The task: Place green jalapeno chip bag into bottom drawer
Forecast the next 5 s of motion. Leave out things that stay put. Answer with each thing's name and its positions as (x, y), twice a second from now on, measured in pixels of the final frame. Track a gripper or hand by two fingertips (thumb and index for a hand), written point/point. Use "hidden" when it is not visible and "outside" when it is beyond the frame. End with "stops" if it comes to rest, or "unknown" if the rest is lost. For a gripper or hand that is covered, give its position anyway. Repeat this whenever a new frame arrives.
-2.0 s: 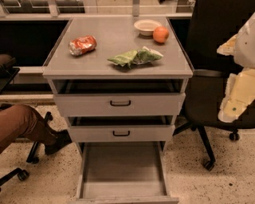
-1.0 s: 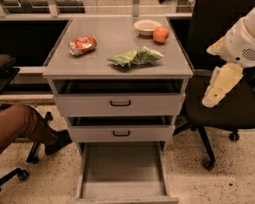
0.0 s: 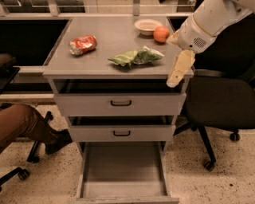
green jalapeno chip bag: (135, 57) (135, 57) (135, 57) (135, 57) (135, 57) (136, 56) (136, 54) (143, 52) (148, 47) (147, 50) (150, 62)
robot gripper: (171, 85)/(168, 41) (159, 75)/(161, 38) (154, 71)/(163, 38) (147, 69)/(155, 39) (140, 68)/(146, 39) (137, 65)/(140, 42) (139, 58)/(139, 50) (146, 56)/(145, 47) (152, 51)/(151, 41) (151, 54)/(150, 43) (154, 66)/(153, 53)

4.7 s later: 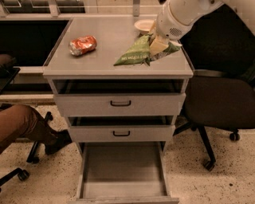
green jalapeno chip bag: (147, 50) (151, 68) (156, 85) (152, 102) (149, 119) (145, 133) (142, 141) (139, 146) (132, 154) (124, 166) (121, 174)
robot gripper: (151, 55)/(149, 43) (156, 72)/(155, 58) (161, 89)/(160, 73) (157, 106)/(156, 92) (153, 124)/(153, 110) (150, 138)/(150, 125) (146, 146)/(147, 134) (143, 151)/(143, 140) (134, 159)/(135, 149) (126, 170)/(127, 162) (123, 178)/(125, 169)
human hand: outside outside (1, 176)/(16, 177) (0, 178)/(13, 177) (0, 181)/(10, 178) (0, 183)/(9, 180) (0, 184)/(11, 184) (0, 189)/(11, 189) (0, 195)/(9, 192) outside outside

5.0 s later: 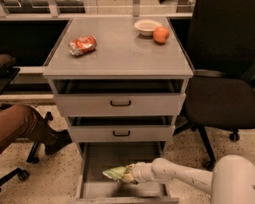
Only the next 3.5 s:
green jalapeno chip bag: (121, 174) (122, 177) (123, 181) (124, 184) (124, 184) (124, 184) (127, 179) (129, 174)
robot gripper: (123, 178)/(125, 169) (124, 181)/(126, 172) (125, 184)/(127, 177) (126, 187)/(127, 180) (126, 187)/(127, 180) (126, 187)/(127, 180) (124, 191)/(128, 178) (122, 194)/(129, 175)

